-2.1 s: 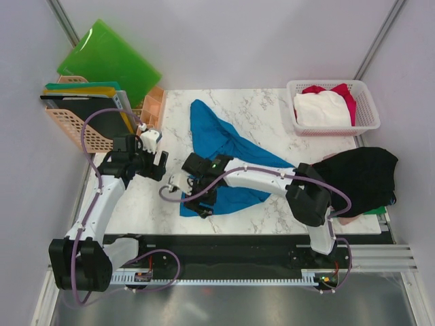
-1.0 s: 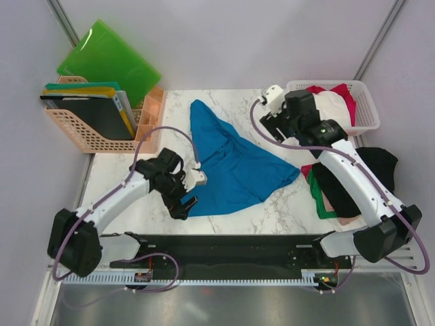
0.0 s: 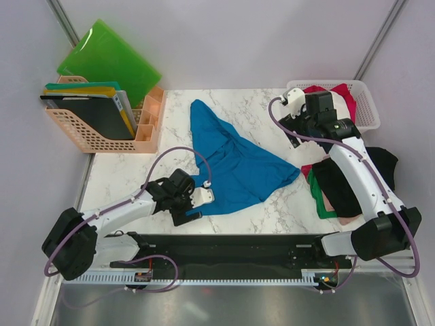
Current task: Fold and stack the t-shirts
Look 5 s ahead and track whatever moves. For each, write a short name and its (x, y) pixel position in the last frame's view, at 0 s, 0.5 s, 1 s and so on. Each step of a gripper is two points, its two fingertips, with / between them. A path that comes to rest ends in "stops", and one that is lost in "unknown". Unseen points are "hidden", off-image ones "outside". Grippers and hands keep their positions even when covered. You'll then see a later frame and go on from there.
blue t-shirt: (231, 170) (233, 168) (229, 160) (191, 153) (165, 165) (167, 158) (162, 149) (162, 155) (164, 162) (160, 166) (160, 166)
robot's left gripper: (181, 198)/(186, 220) (192, 205)/(192, 205) (189, 159)/(189, 159) (166, 97)/(166, 97) (165, 98)/(165, 98) (166, 105)/(166, 105) (105, 49)/(105, 49) (132, 71)/(132, 71) (135, 74)/(135, 74) stops
robot's right gripper: (291, 137)/(309, 124) (290, 140)/(307, 127) (289, 149)/(305, 137) (281, 150)/(295, 139) (272, 158)/(284, 147) (268, 166)/(279, 155) (269, 169)/(280, 158) (262, 168)/(270, 158) (216, 180)/(218, 170) (170, 175)/(172, 164) (174, 164)/(174, 163)

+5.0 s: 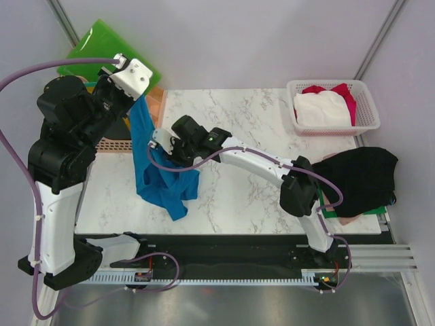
blue t-shirt: (160, 166) (163, 165) (162, 164) (162, 165) (170, 167) (178, 168) (180, 168) (180, 167) (182, 167) (184, 170) (184, 170)
robot's left gripper: (133, 76)/(133, 76) (133, 83)/(133, 83) (129, 82)/(129, 82) (131, 83)/(131, 83) (131, 84)/(131, 84) (133, 83)/(133, 83) (141, 82)/(141, 82) (151, 63)/(151, 63) (144, 77)/(165, 91) (129, 104)/(152, 118) (131, 128)/(154, 141)
robot's right gripper: (175, 165)/(175, 165) (193, 166)/(195, 159) (200, 167)/(200, 167) (175, 167)/(175, 167) (197, 193)/(197, 193) (234, 187)/(234, 187) (246, 180)/(246, 180) (247, 177)/(247, 177) (246, 182)/(250, 175) (237, 216)/(238, 202) (217, 220)/(218, 207)

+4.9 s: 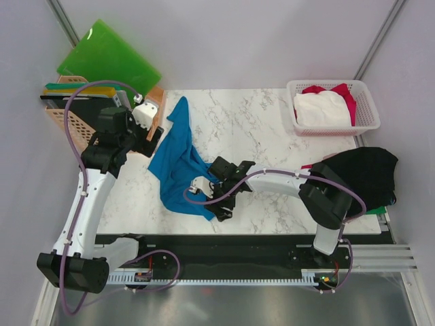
blue t-shirt: (184, 170) (184, 167) (185, 161) (221, 157) (230, 156) (242, 154) (242, 156) (242, 156) (242, 156) (243, 156) (237, 148)
robot's left gripper: (131, 127)/(154, 140) (130, 127)/(153, 140) (134, 136)/(156, 149) (136, 136)/(158, 149) (166, 158)/(181, 169) (179, 162)/(191, 173) (203, 168)/(210, 173) (210, 176)/(217, 178) (206, 176)/(214, 179) (220, 181)/(220, 181) (163, 117)/(163, 117)
robot's right gripper: (219, 221)/(220, 208) (210, 210)/(210, 210) (218, 172)/(218, 172) (264, 121)/(264, 121) (280, 136)/(280, 136) (292, 118)/(292, 118) (290, 130)/(290, 130) (290, 130)/(290, 130) (289, 130)/(289, 130) (290, 133)/(290, 133) (320, 121)/(320, 121)

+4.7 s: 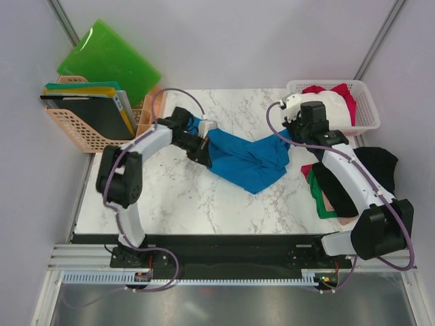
blue t-shirt: (245, 156) (229, 142) (233, 139) (230, 168) (225, 170) (222, 166) stops
robot's left gripper: (212, 166)/(212, 166) (145, 116)/(145, 116) (143, 125)/(143, 125) (125, 134)/(125, 134) (144, 128)/(146, 129) (122, 135)/(140, 142) (137, 158)/(157, 167) (136, 159)/(156, 168) (135, 160)/(155, 168) stops
robot's right gripper: (293, 133)/(293, 133) (337, 109)/(337, 109) (339, 118)/(339, 118) (380, 122)/(380, 122) (318, 130)/(322, 128) (312, 147)/(334, 136) (255, 204)/(261, 186) (228, 209)/(231, 193) (222, 216)/(224, 199) (231, 220)/(232, 207) (227, 209)/(227, 209)

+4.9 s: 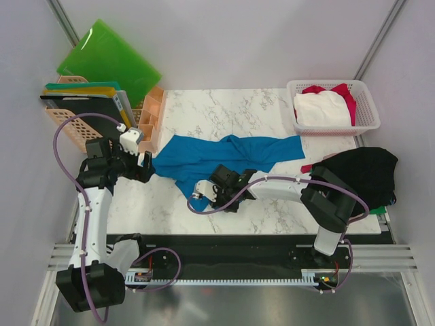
blue t-shirt: (222, 165) (228, 149) (236, 140) (265, 131) (282, 129) (280, 132) (280, 133) (278, 134) stops
robot's left gripper: (134, 162)/(154, 170) (134, 167)/(155, 175) (137, 171)/(157, 180) (141, 174)/(159, 183) (156, 174)/(171, 185) (183, 159)/(193, 164) (189, 172)/(198, 172) (199, 176)/(206, 176) (195, 176)/(204, 177) (192, 174)/(202, 175) (199, 170)/(206, 171)
robot's right gripper: (226, 210)/(226, 210) (243, 124)/(243, 124) (274, 88)/(274, 88) (354, 73)/(354, 73) (351, 82)/(351, 82) (345, 96)/(345, 96) (345, 95)/(345, 95) (339, 99)/(339, 99) (339, 100)/(339, 100) (337, 104)/(337, 104) (337, 105)/(337, 105)

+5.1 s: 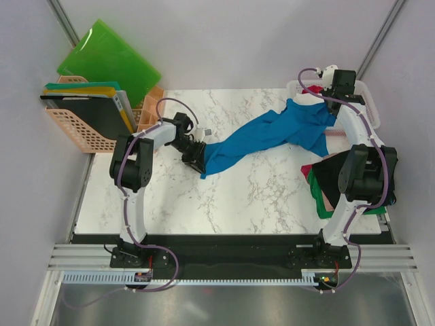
blue t-shirt: (277, 135) (276, 132) (257, 127) (241, 151) (228, 160) (236, 160) (226, 187) (226, 165) (228, 162) stops
robot's left gripper: (203, 173)/(205, 173) (190, 160)/(190, 160) (104, 93)/(104, 93) (78, 105)/(78, 105) (83, 122)/(83, 122) (79, 129)/(79, 129) (86, 131)/(86, 131) (131, 120)/(131, 120) (129, 112)/(145, 121) (164, 137)/(179, 155) (220, 183)/(224, 200)
robot's right gripper: (337, 105)/(337, 105) (331, 111)/(331, 111) (404, 67)/(404, 67) (433, 86)/(433, 86) (394, 113)/(394, 113) (402, 125)/(402, 125) (383, 132)/(383, 132) (337, 113)/(337, 113) (313, 107)/(313, 107) (315, 112)/(315, 112) (317, 120)/(317, 120)

